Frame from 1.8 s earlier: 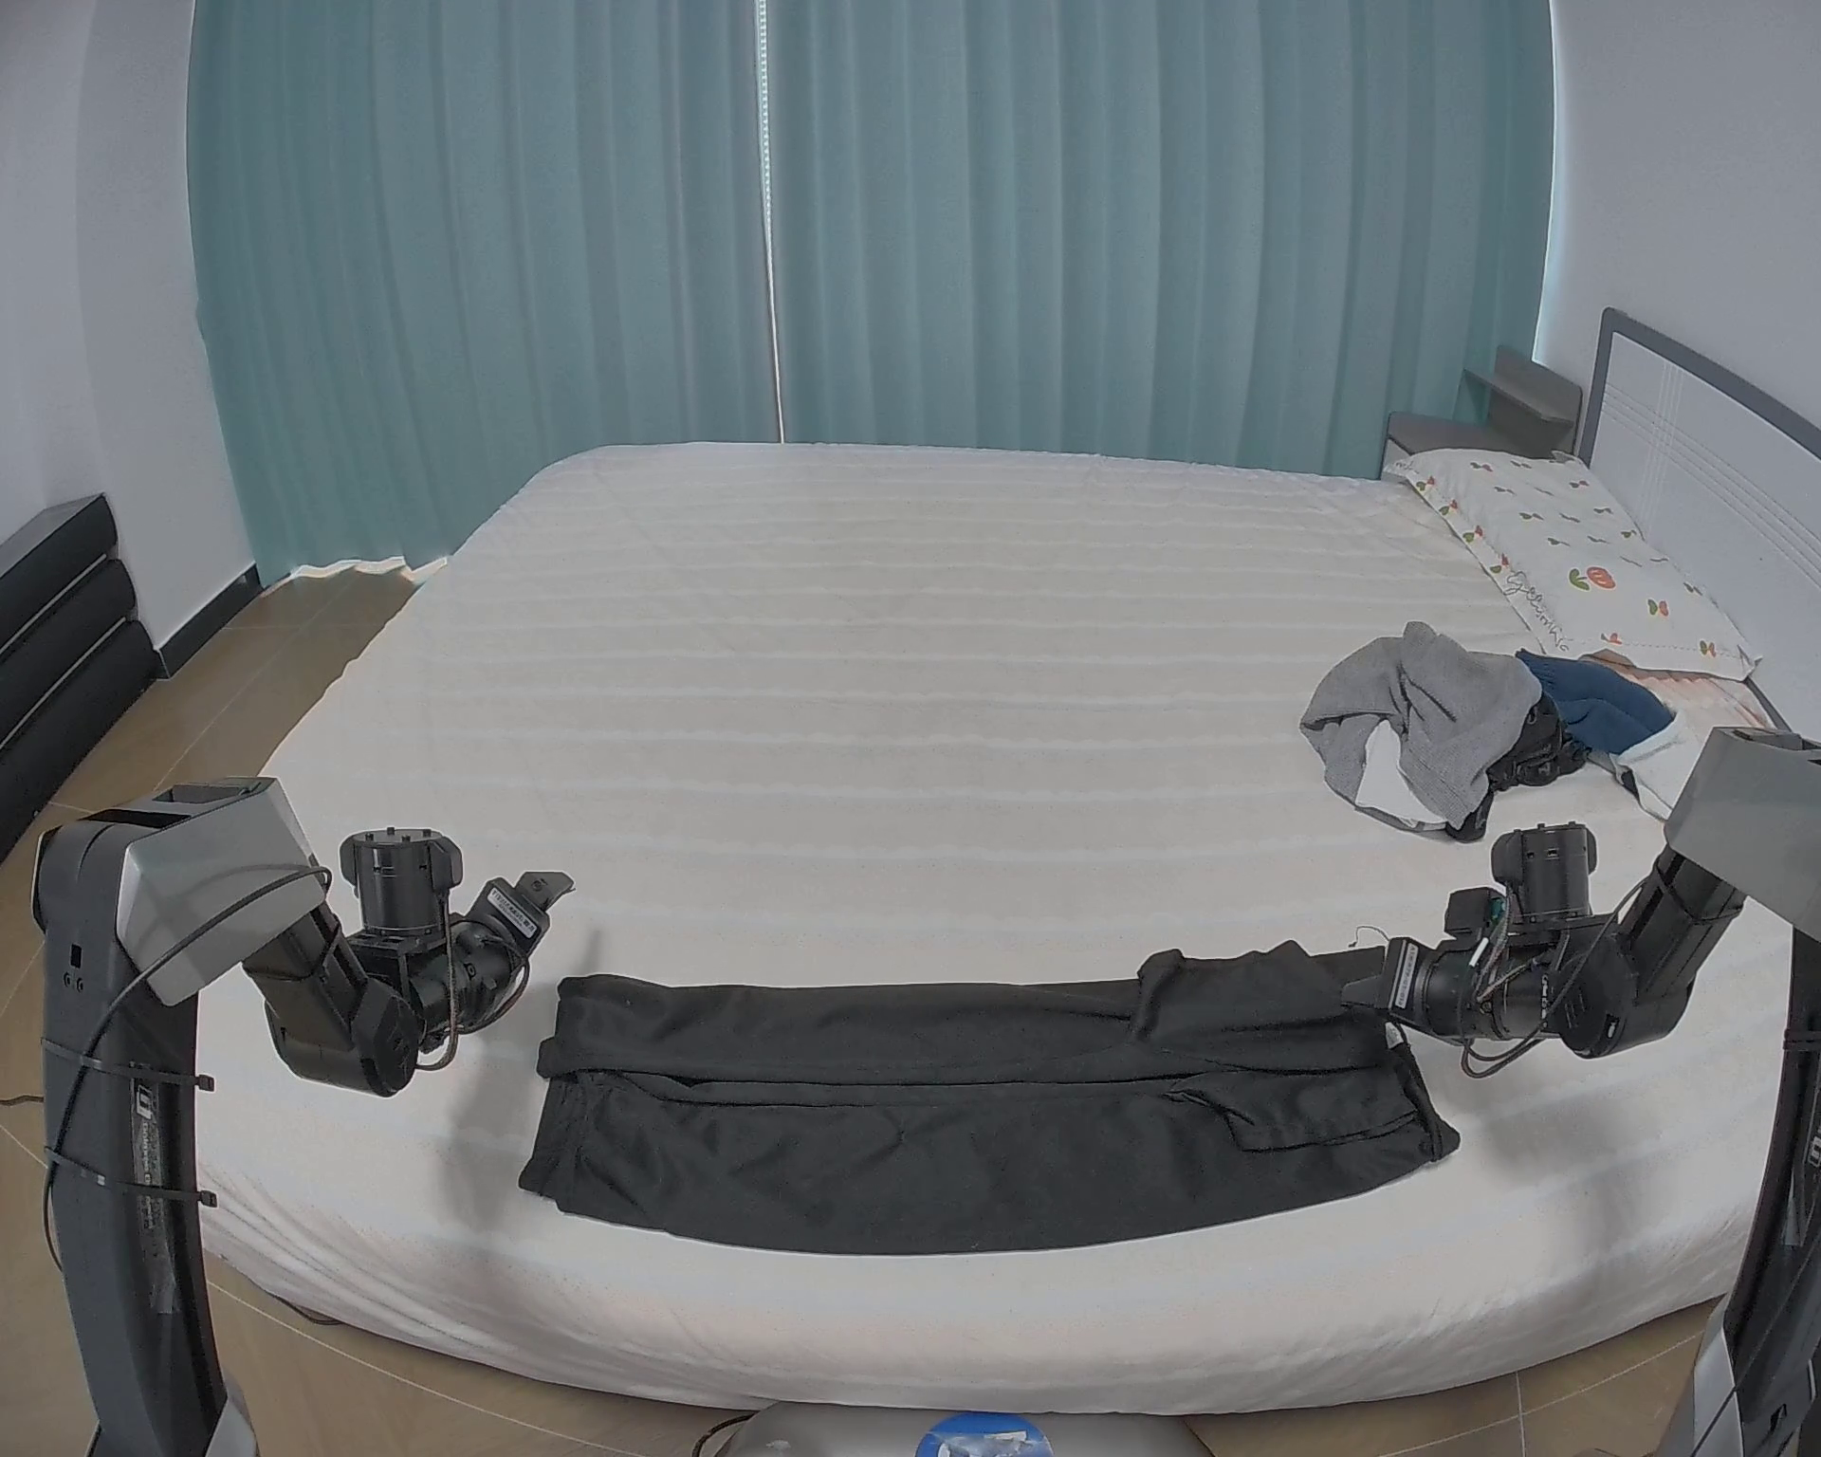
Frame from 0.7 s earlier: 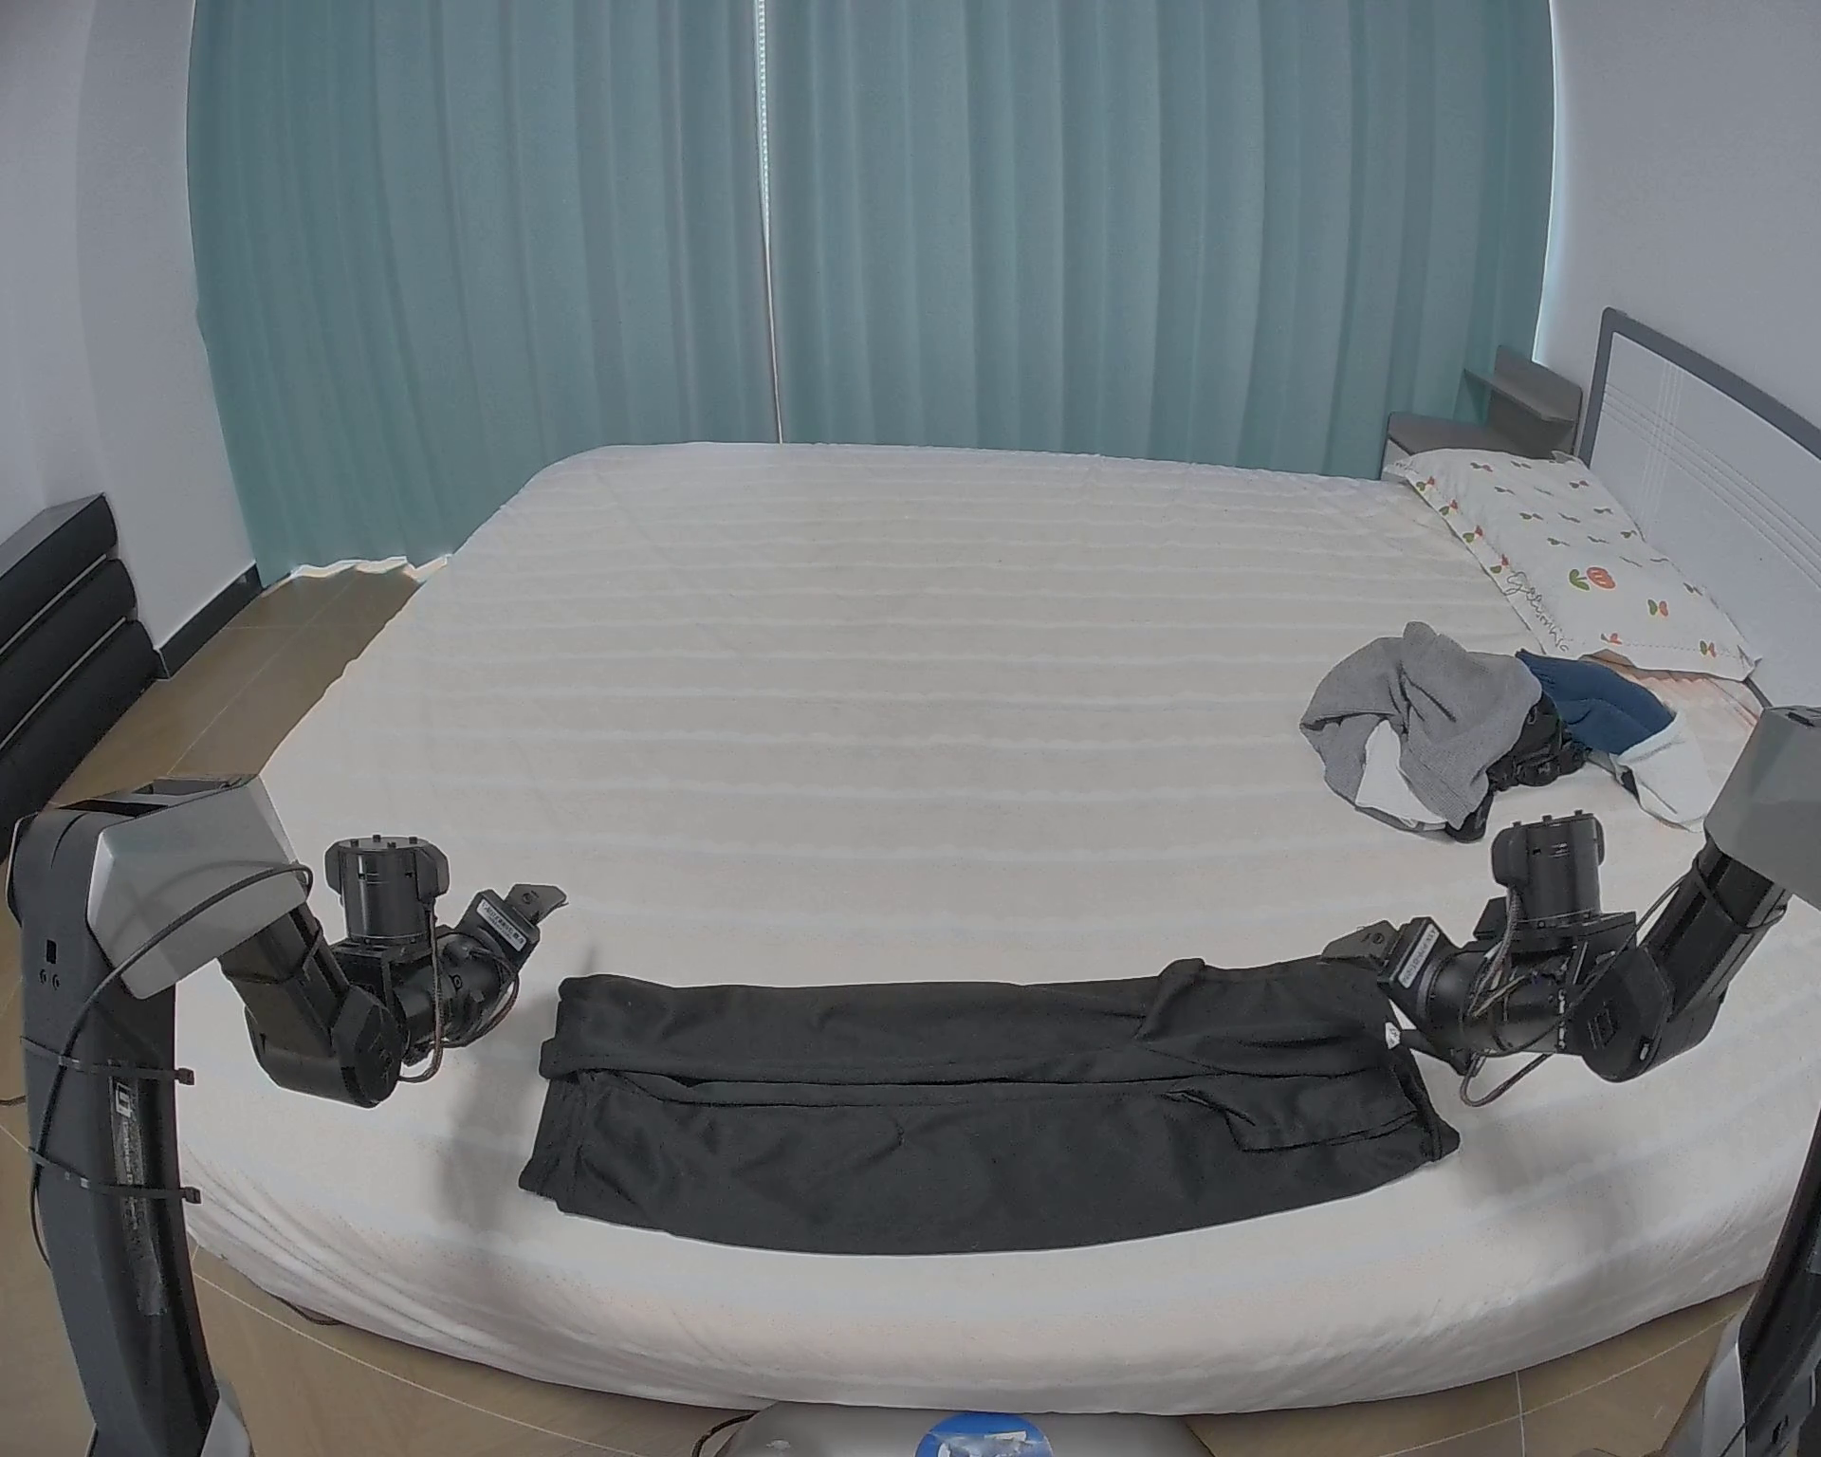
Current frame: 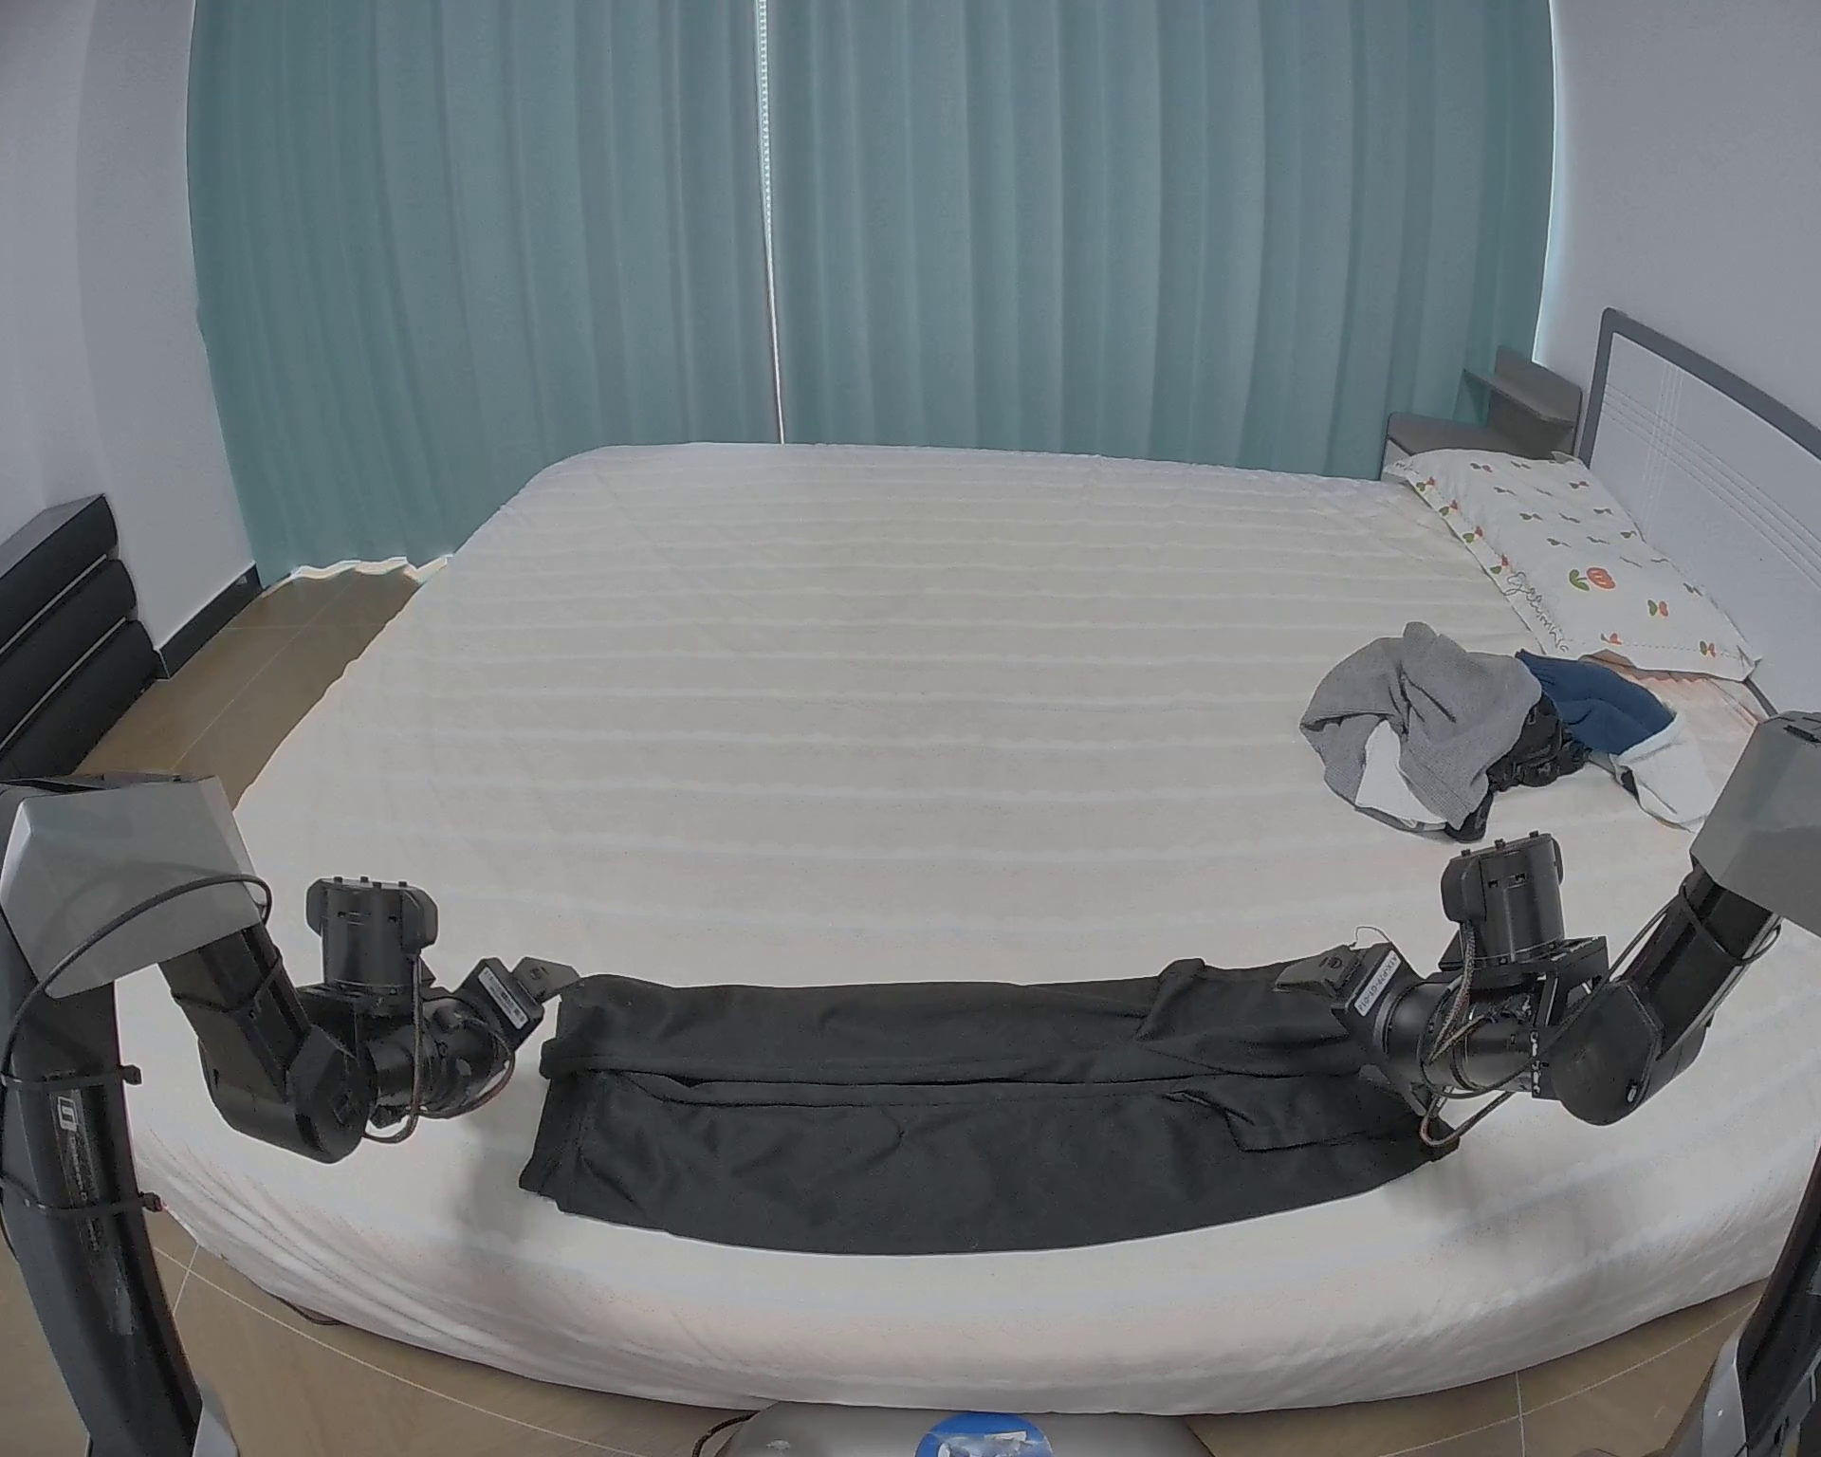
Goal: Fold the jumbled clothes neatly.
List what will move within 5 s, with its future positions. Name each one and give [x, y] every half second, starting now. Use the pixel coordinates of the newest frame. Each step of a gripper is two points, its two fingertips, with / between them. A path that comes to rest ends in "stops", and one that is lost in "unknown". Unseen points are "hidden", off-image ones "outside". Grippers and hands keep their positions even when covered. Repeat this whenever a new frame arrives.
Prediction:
robot's left gripper: [502, 1062]/[576, 981] [552, 1075]/[635, 1000] [541, 1083]/[625, 1009] [559, 1025]/[564, 1020] [552, 982]/[557, 977] [551, 983]/[556, 978] [552, 967]/[556, 961] [550, 898]/[554, 892] [535, 910]/[539, 904] [534, 1034]/[539, 1030] [514, 1068]/[563, 1035]
robot's right gripper: [1289, 969]/[1365, 1059] [1297, 961]/[1373, 1052] [1296, 962]/[1371, 1053] [1288, 963]/[1365, 1055] [1276, 966]/[1353, 1058] [1289, 1025]/[1321, 1062] [1307, 1000]/[1311, 1006] [1322, 891]/[1325, 896] [1336, 926]/[1340, 931] [1334, 1012]/[1338, 1016] [1324, 1026]/[1341, 1041]

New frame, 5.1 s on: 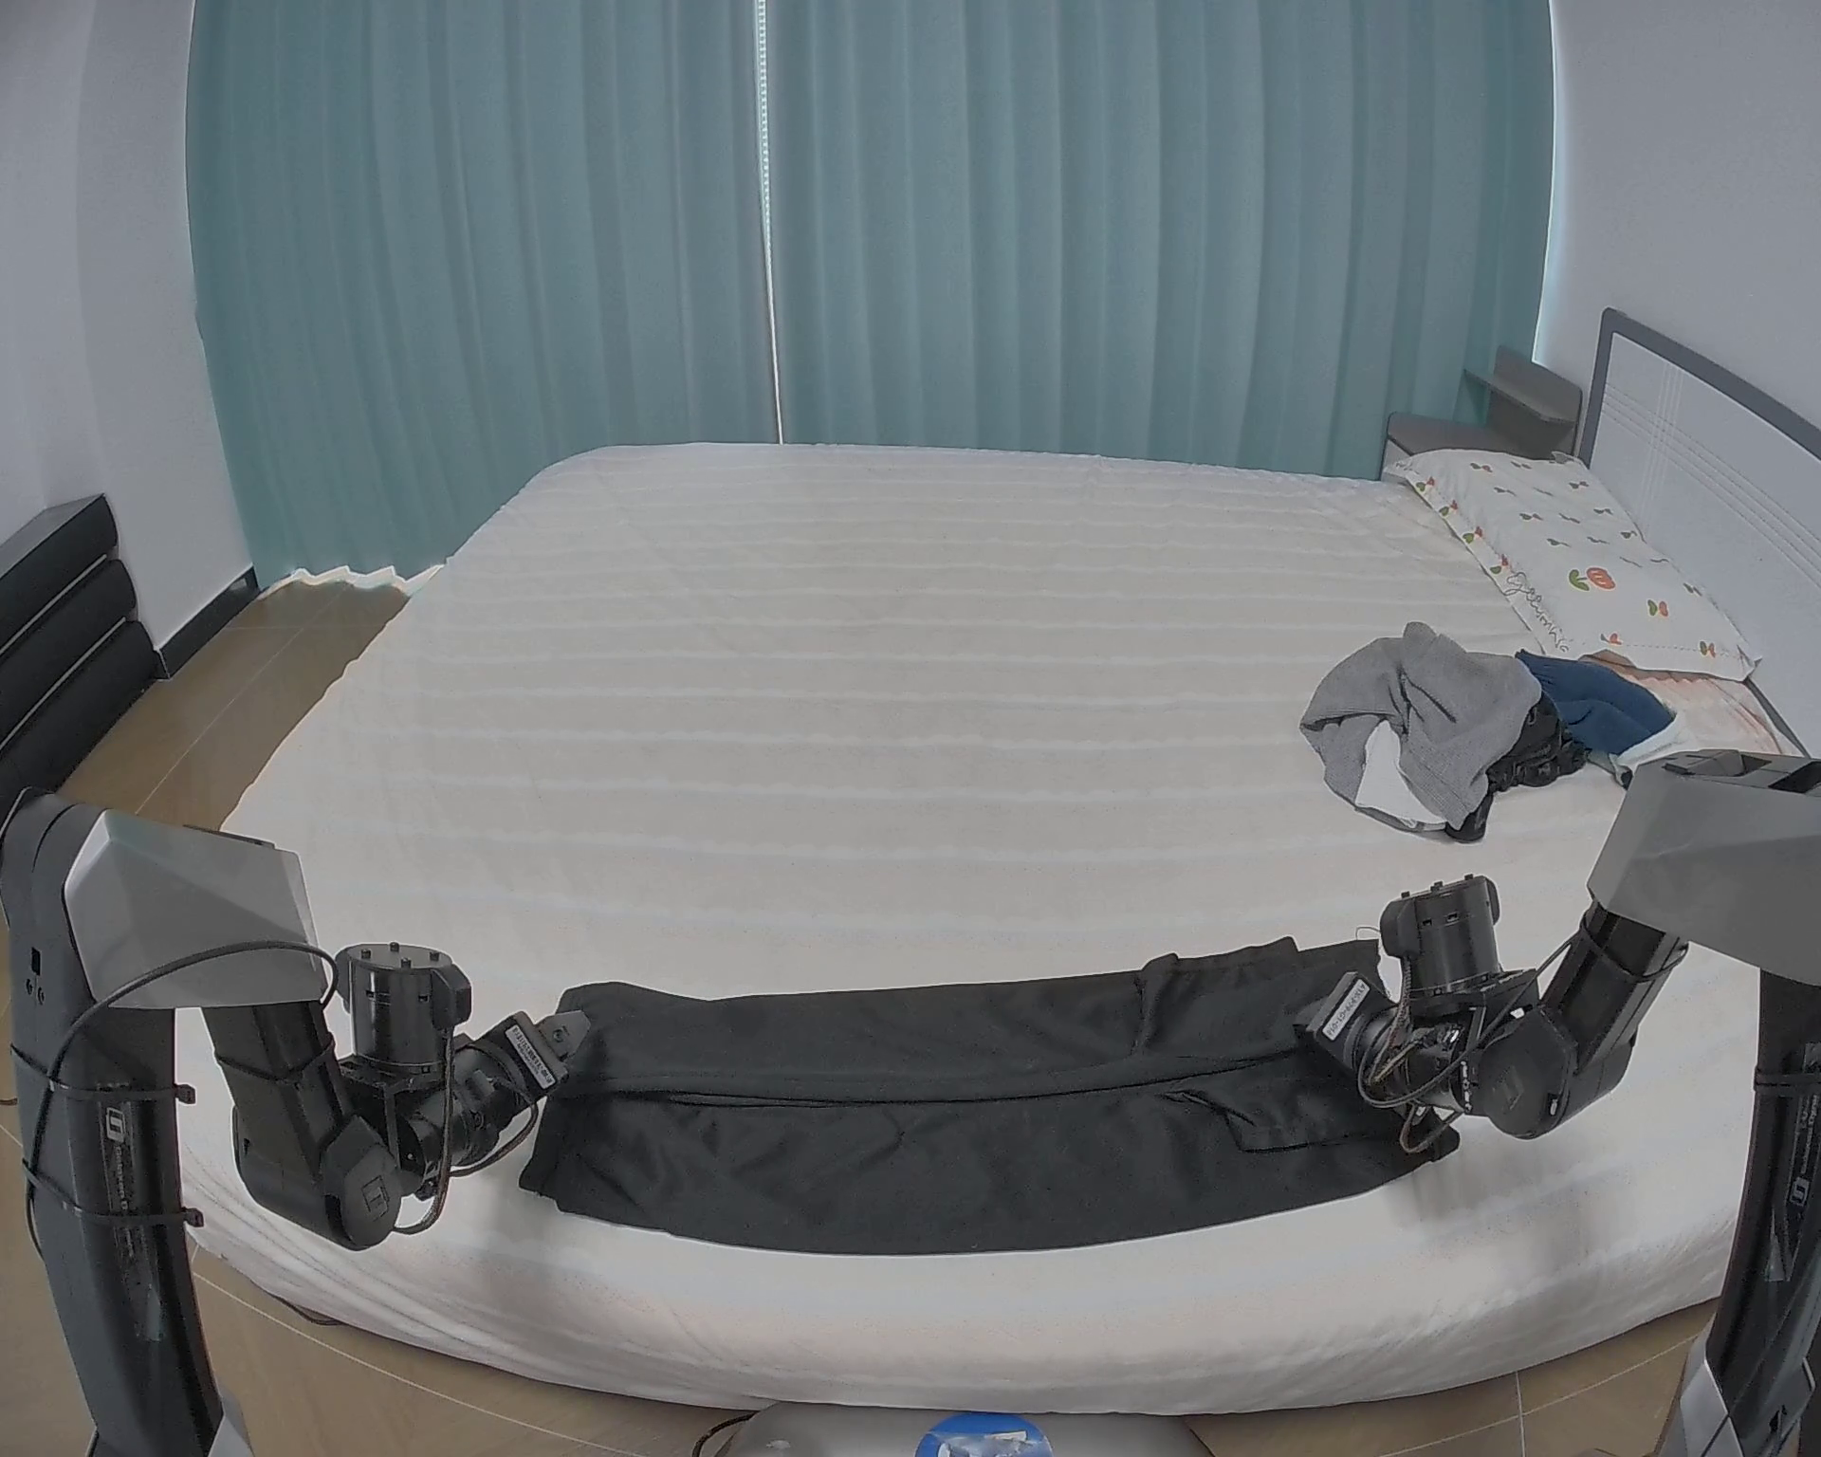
robot's left gripper: [498, 1080]/[579, 1025] [490, 1000]/[572, 929] [552, 978]/[629, 912] [592, 973]/[602, 965] [575, 952]/[581, 948] [527, 976]/[596, 917] [536, 987]/[610, 931] [554, 1046]/[640, 1011] [554, 1065]/[649, 1040] [593, 1046]/[600, 1043] [587, 1045]/[596, 1043]
robot's right gripper: [1310, 1008]/[1358, 1051] [1345, 937]/[1396, 1040] [1386, 899]/[1409, 1006] [1376, 957]/[1401, 1061] stops

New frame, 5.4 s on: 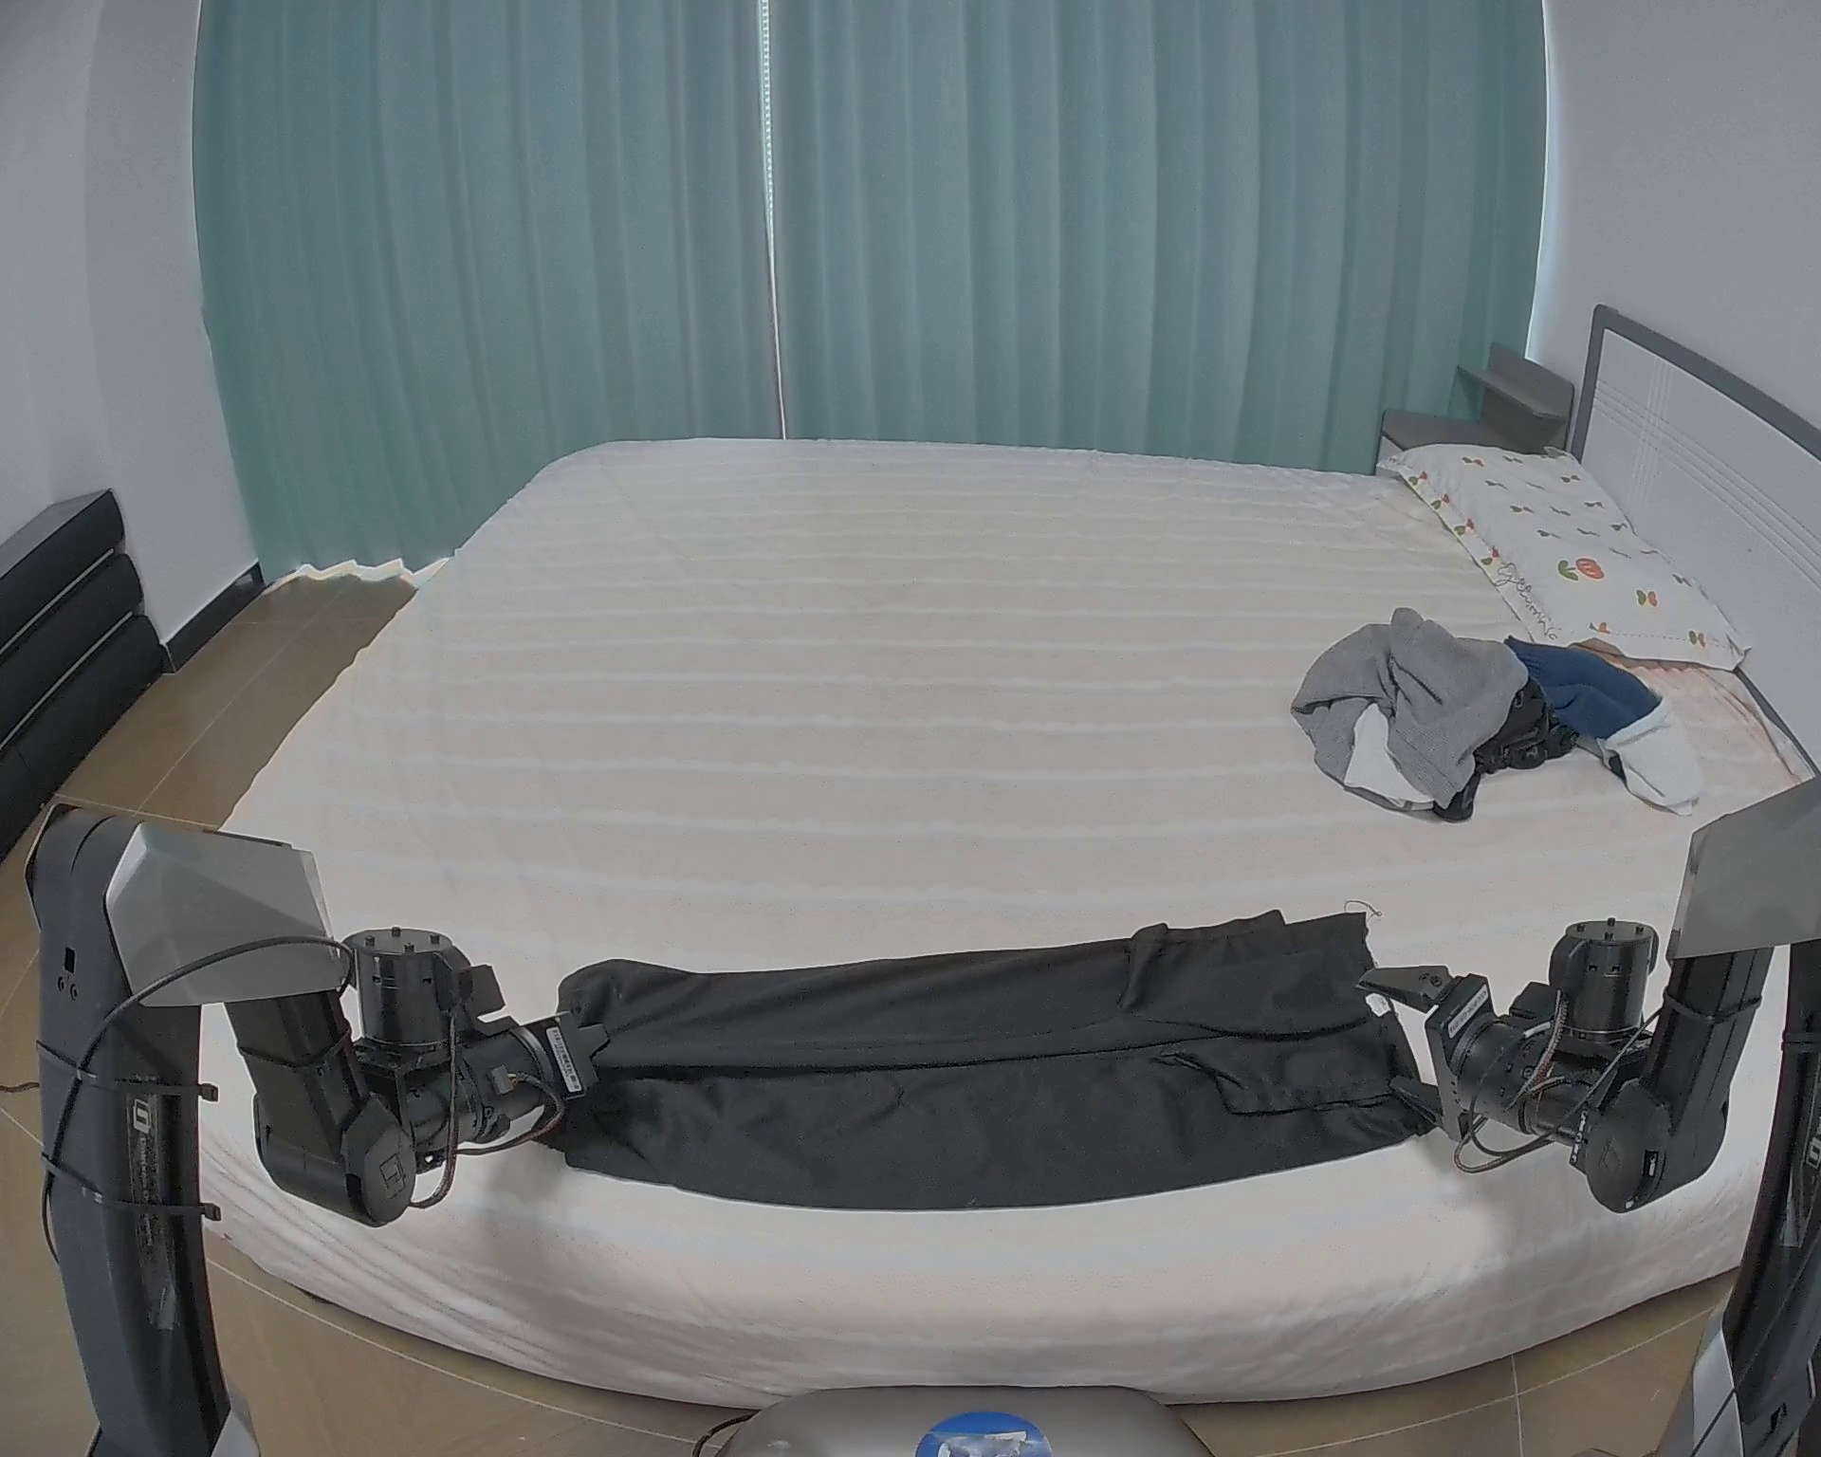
black trousers: [990, 1067] [992, 1062] [950, 1064] [882, 1062] [816, 1066] [770, 1076] [760, 1084] [789, 1085] [863, 1086] [951, 1088] [1060, 1091]
robot's left gripper: [589, 1036]/[597, 1034] [619, 1010]/[627, 1006] [652, 987]/[662, 983] [737, 955]/[749, 951] [862, 910]/[874, 905] [887, 958]/[966, 924] [799, 1003]/[921, 935] [630, 991]/[700, 878] [545, 991]/[592, 874] [545, 1015]/[589, 902] [555, 1027]/[600, 917]
robot's right gripper: [1371, 970]/[1398, 1070] [1370, 969]/[1398, 1069] [1371, 969]/[1398, 1069] [1371, 970]/[1398, 1070] [1371, 970]/[1398, 1069] [1370, 970]/[1398, 1070] [1370, 970]/[1398, 1070] [1370, 970]/[1398, 1070] [1365, 971]/[1394, 1070] [1290, 968]/[1345, 1056] [1148, 918]/[1236, 980]

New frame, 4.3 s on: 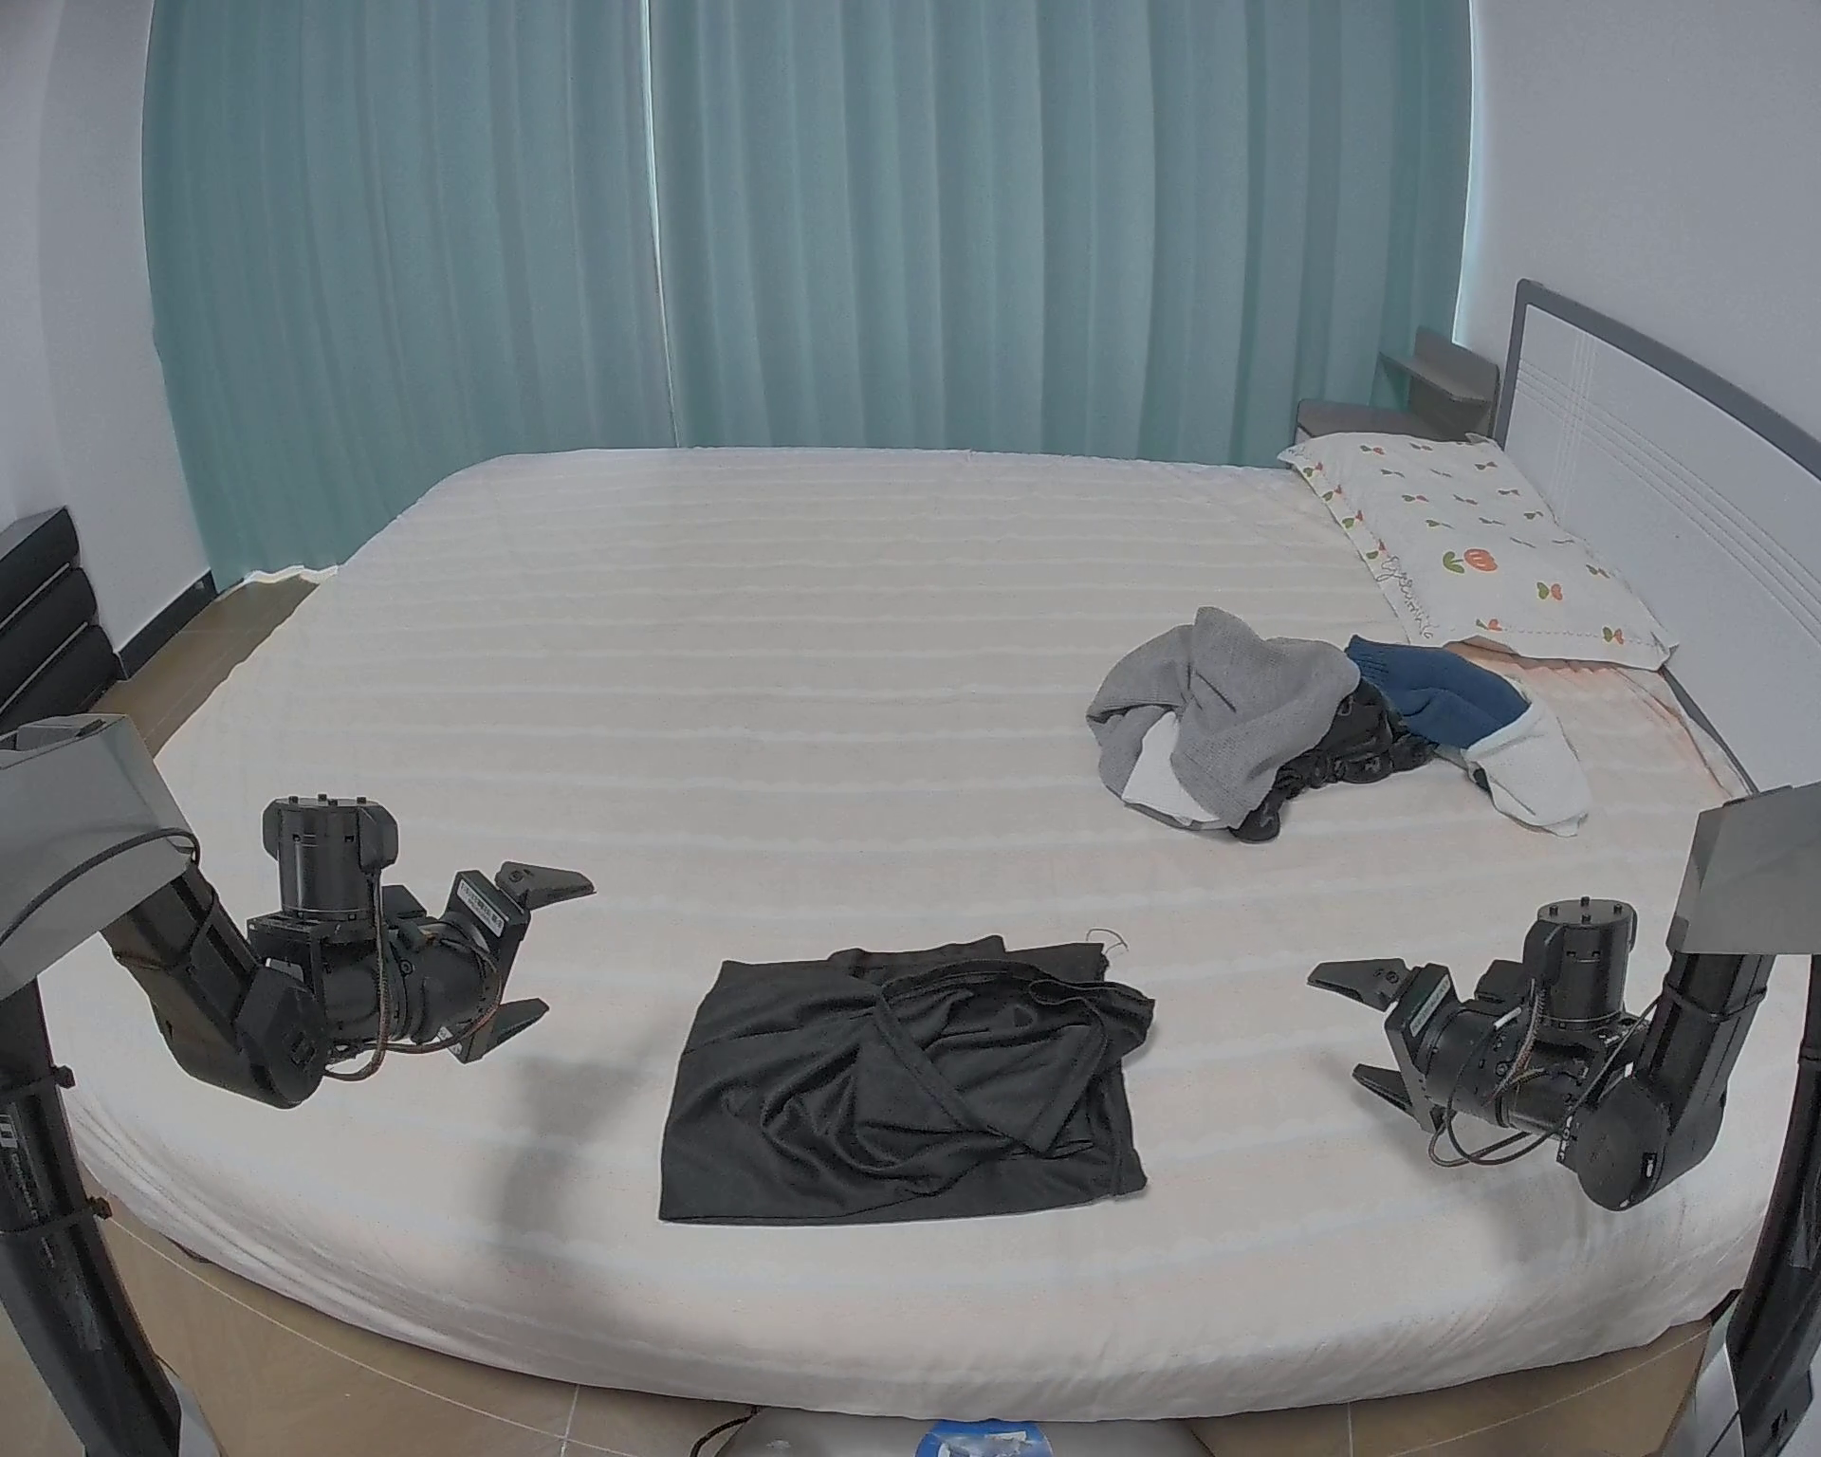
black trousers: [908, 1087] [1017, 1090] [1104, 1094] stops
robot's left gripper: [540, 1003]/[584, 889] [553, 1026]/[598, 915] stops
robot's right gripper: [1321, 964]/[1362, 1058] [1205, 927]/[1280, 1004] [1109, 934]/[1208, 981] [1084, 987]/[1192, 1015] [1137, 1043]/[1143, 1044] [1235, 1055]/[1241, 1056] [1340, 1097]/[1345, 1098] [1365, 1111]/[1385, 1115] [1307, 953]/[1392, 1006] [1218, 918]/[1306, 973] [1207, 921]/[1281, 963]

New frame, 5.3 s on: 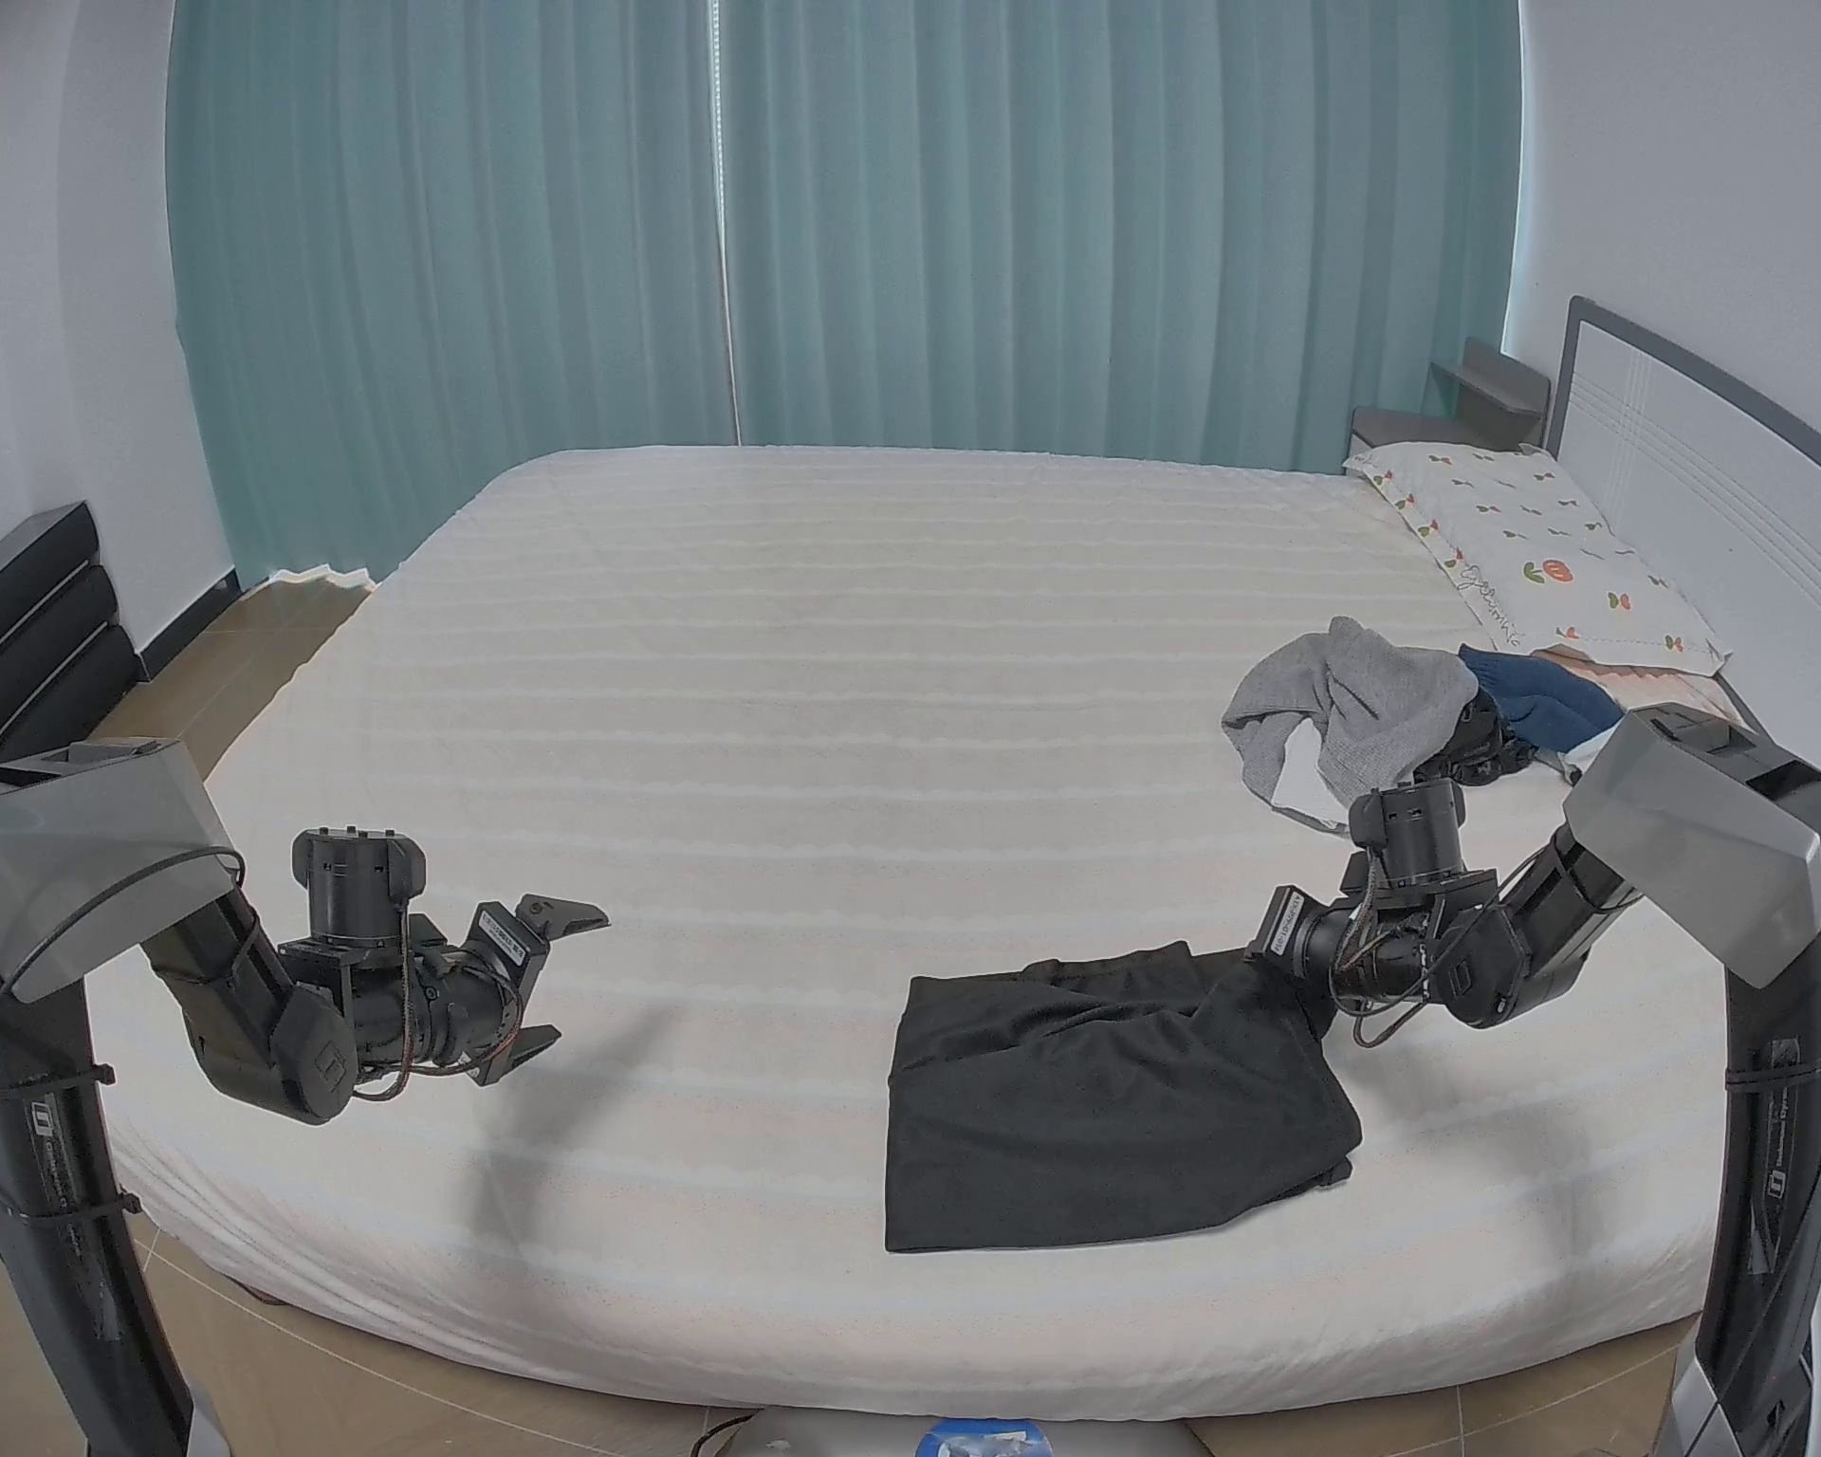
robot's right gripper: [1253, 939]/[1258, 942] [1311, 923]/[1315, 927] [1329, 947]/[1333, 951] [1304, 924]/[1367, 991] [1283, 1018]/[1361, 1065] [1286, 1066]/[1351, 1098] [1346, 1117]/[1350, 1118] [1376, 1131]/[1381, 1132] [1334, 1037]/[1415, 1073] [1284, 938]/[1357, 1000] [1334, 940]/[1337, 944]

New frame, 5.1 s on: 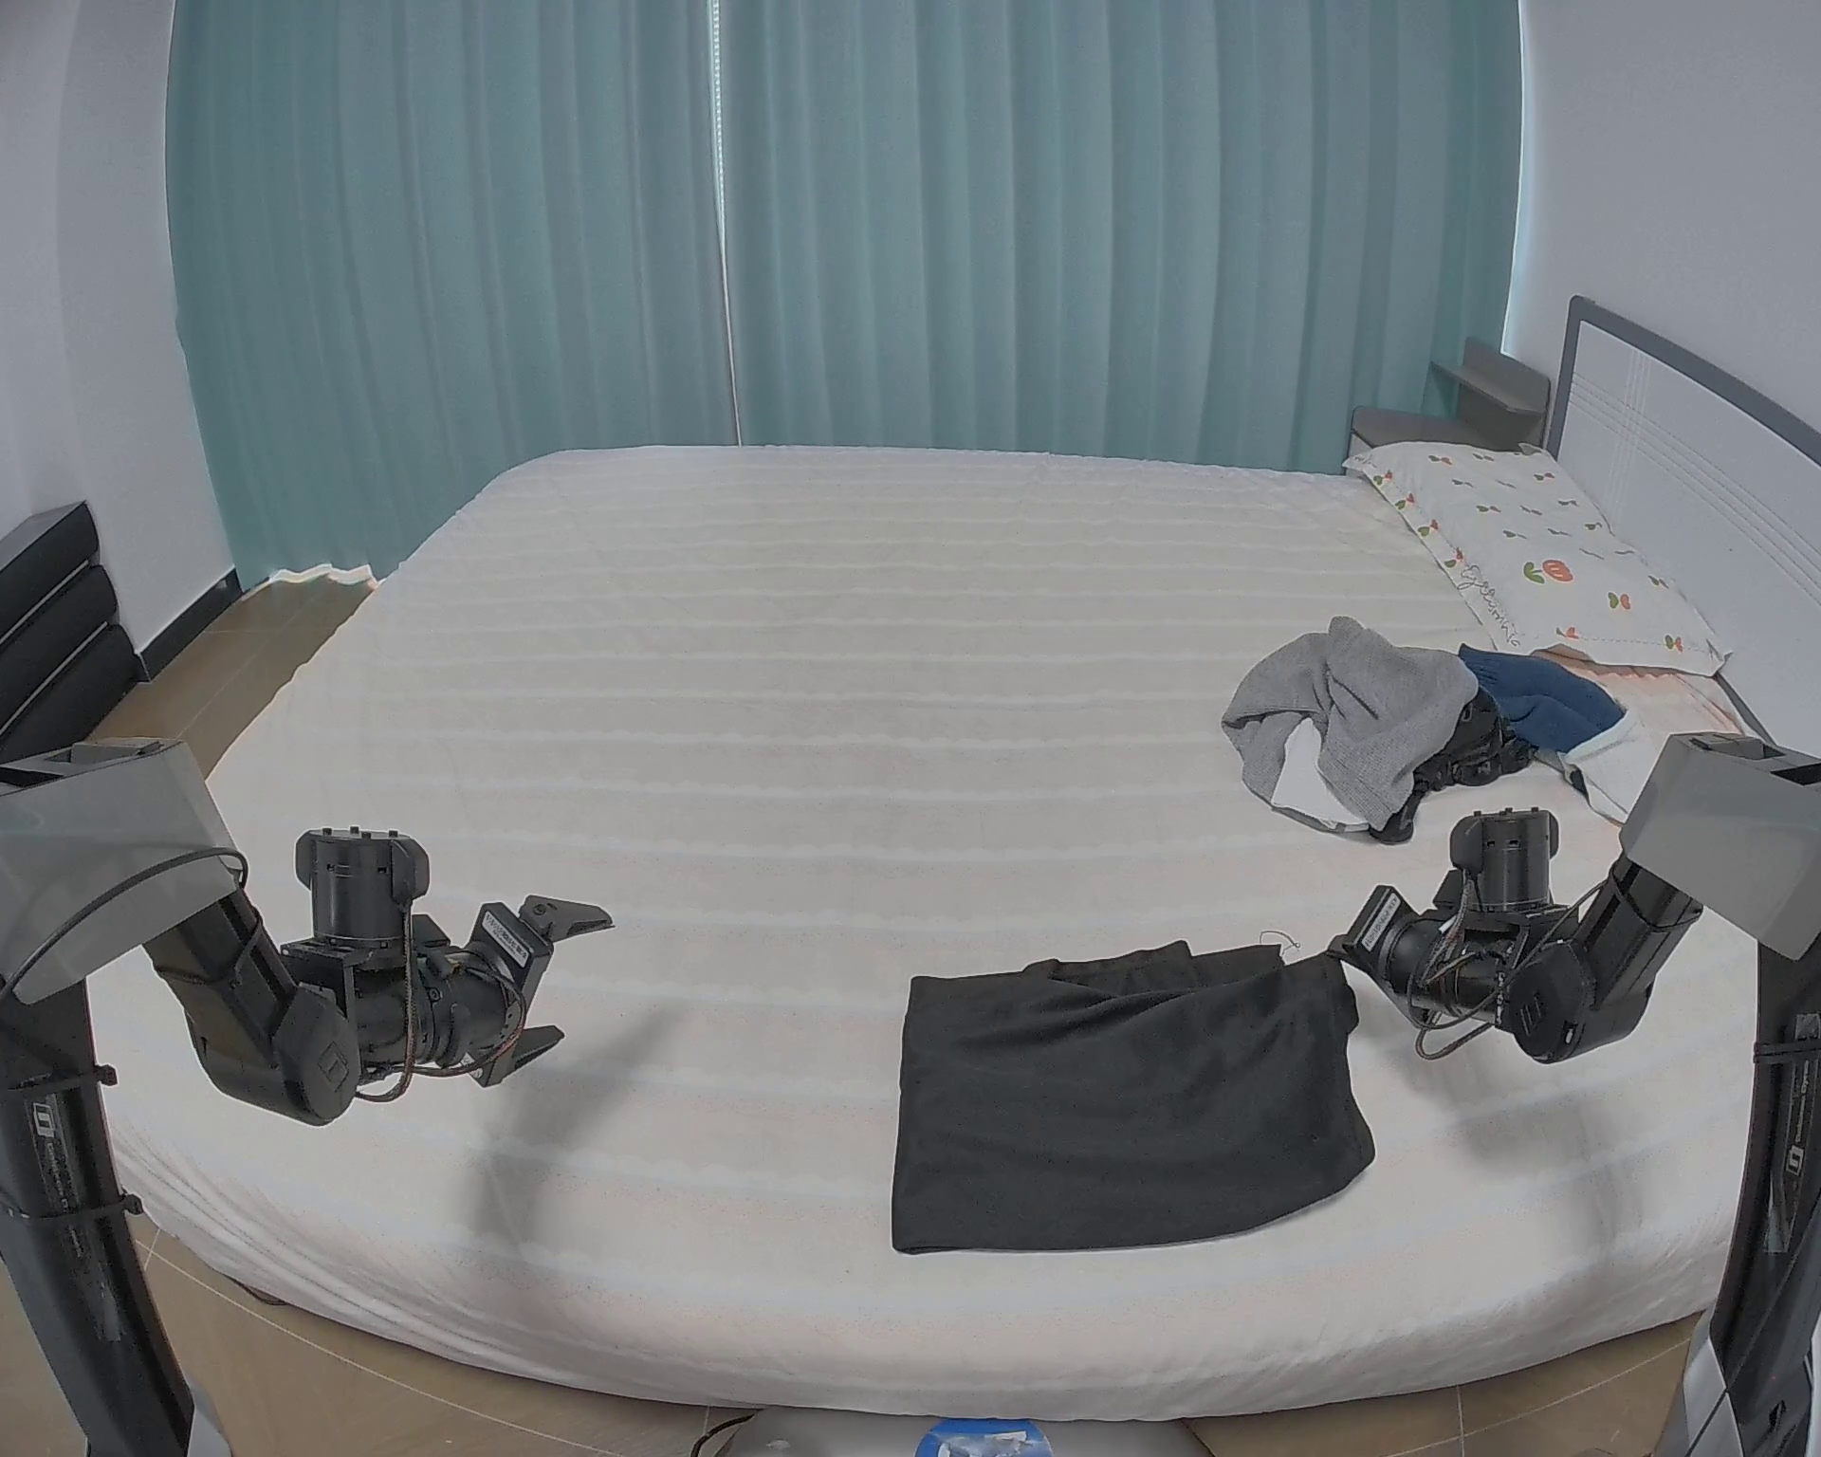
black trousers: [1127, 1098] [1127, 1098] [1127, 1098] [1102, 1092] [1077, 1087] [1067, 1067] [1021, 1067] [913, 1073] stops
robot's left gripper: [560, 1032]/[606, 923] [560, 1028]/[605, 919] [572, 1019]/[610, 902] [607, 1058]/[654, 943] [613, 1069]/[664, 954] [611, 1064]/[662, 951] [636, 1058]/[690, 944] [661, 994]/[725, 893] [688, 959]/[773, 886] [723, 963]/[766, 928] [700, 954]/[705, 950]
robot's right gripper: [1337, 935]/[1341, 939] [1339, 908]/[1373, 955] [1334, 882]/[1372, 976] [1333, 906]/[1369, 1000] [1331, 912]/[1368, 1005] [1326, 919]/[1364, 1011] [1310, 929]/[1351, 1021] [1265, 943]/[1312, 1032] [1244, 963]/[1300, 1044] [1234, 954]/[1290, 1034] [1178, 921]/[1253, 983]

